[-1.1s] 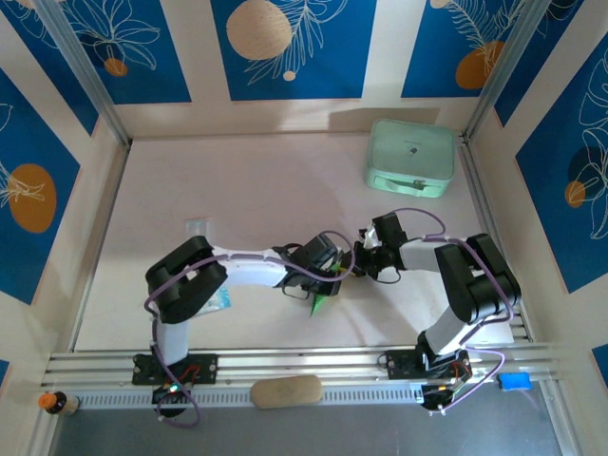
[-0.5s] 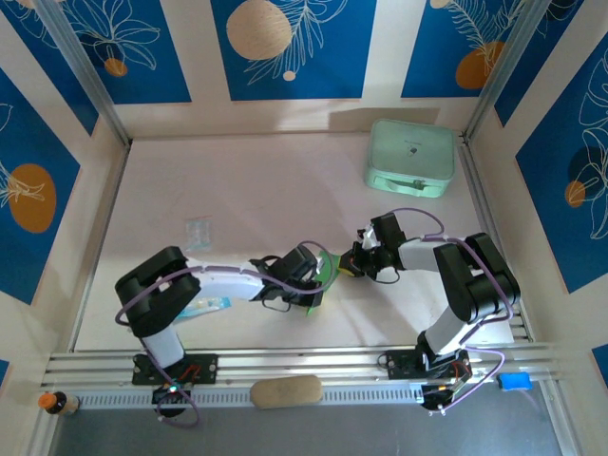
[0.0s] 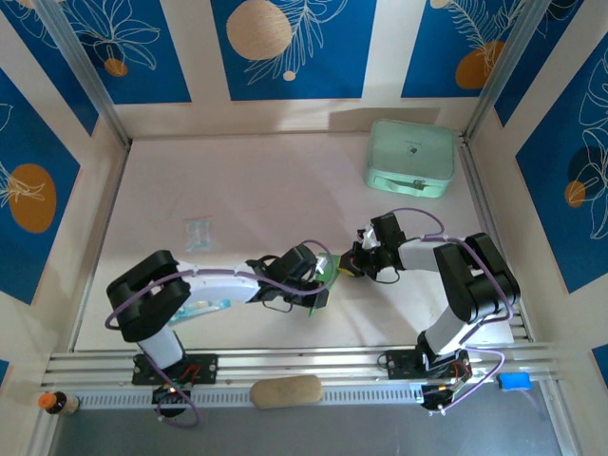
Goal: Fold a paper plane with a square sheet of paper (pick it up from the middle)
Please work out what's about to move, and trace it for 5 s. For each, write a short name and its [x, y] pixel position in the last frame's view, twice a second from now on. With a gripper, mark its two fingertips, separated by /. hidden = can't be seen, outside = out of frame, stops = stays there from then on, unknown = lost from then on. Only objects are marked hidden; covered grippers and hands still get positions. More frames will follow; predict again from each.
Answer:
green paper plane: [326, 276] [326, 276] [326, 276] [326, 276] [326, 276] [326, 276] [327, 277] [325, 274] [303, 264] [289, 259] [287, 261]
robot's left gripper: [324, 301]/[326, 301] [316, 308]/[318, 308] [292, 315]/[294, 315] [288, 288]/[294, 287] [304, 286]/[311, 285] [307, 292]/[315, 290] [315, 293]/[322, 292] [327, 290]/[329, 290] [294, 264]/[294, 264] [282, 272]/[283, 272] [281, 274]/[284, 275]
robot's right gripper: [340, 268]/[340, 268] [340, 268]/[340, 268] [339, 268]/[339, 268] [339, 258]/[342, 260] [344, 280]/[349, 284] [338, 291]/[342, 294] [335, 294]/[337, 295] [332, 293]/[334, 294] [341, 282]/[344, 284] stops

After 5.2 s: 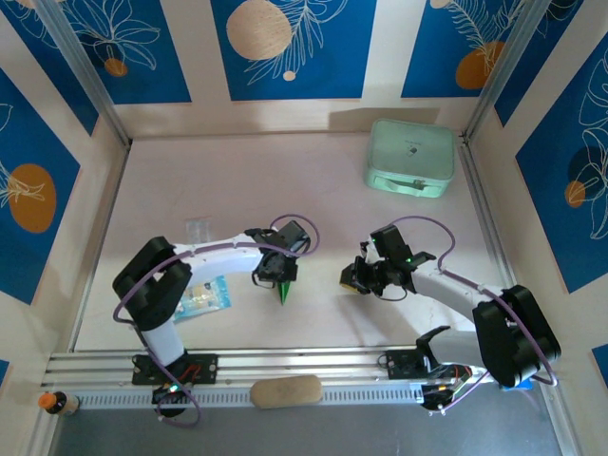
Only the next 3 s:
robot's left gripper: [280, 275]/[284, 276] [283, 276]/[290, 277] [282, 275]/[294, 277] [284, 274]/[299, 275] [265, 253]/[287, 252] [172, 228]/[205, 223] [180, 225]/[212, 227]
robot's right gripper: [341, 282]/[344, 284] [342, 283]/[344, 285] [346, 282]/[349, 284] [354, 268]/[360, 271] [385, 234]/[400, 238] [392, 229]/[409, 229] [383, 213]/[413, 211]

